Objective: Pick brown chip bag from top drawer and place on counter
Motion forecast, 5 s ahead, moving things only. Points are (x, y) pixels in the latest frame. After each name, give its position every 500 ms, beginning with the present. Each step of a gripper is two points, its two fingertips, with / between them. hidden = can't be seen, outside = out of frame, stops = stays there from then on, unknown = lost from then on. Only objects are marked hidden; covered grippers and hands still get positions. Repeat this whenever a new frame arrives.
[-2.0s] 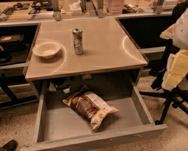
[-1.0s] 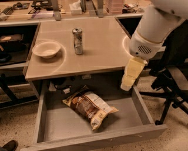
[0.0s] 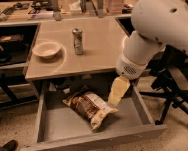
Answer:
robot gripper: (112, 105)/(121, 63) (104, 112)/(115, 70) (100, 116)/(112, 75) (89, 119)/(102, 81) (83, 122)/(97, 85) (80, 124)/(95, 88) (76, 125)/(92, 91) (77, 121)/(94, 90) (81, 120)/(98, 90) (84, 121)/(101, 93) (86, 120)/(100, 97)

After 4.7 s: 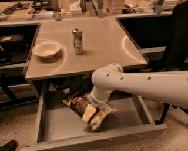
brown chip bag: (90, 107) (89, 106) (89, 106) (90, 105) (96, 105) (110, 98) (126, 93) (136, 84) (135, 76) (130, 68) (122, 58)
robot gripper: (85, 122)/(101, 94) (87, 119)/(99, 99) (90, 115)/(96, 105) (92, 113)/(96, 107) (98, 110)/(101, 105) (111, 105)/(114, 100) (127, 100)/(130, 94) (135, 92)/(138, 85) (135, 83)/(138, 77) (130, 75)/(133, 69) (122, 64)/(125, 58)

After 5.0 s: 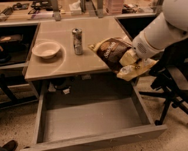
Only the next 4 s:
brown chip bag: (122, 58) (114, 53) (113, 49) (114, 47) (115, 45) (116, 45) (116, 46) (116, 47) (117, 48)
silver and blue drink can: (78, 41) (78, 41) (80, 40) (83, 37) (86, 35) stops
robot gripper: (122, 64)/(125, 58) (115, 57)/(118, 52) (113, 53)/(116, 48) (114, 51)/(117, 46) (116, 48)/(119, 43) (116, 49)/(119, 44) (116, 49)/(120, 44) (113, 52)/(122, 40) (109, 55)/(125, 37)

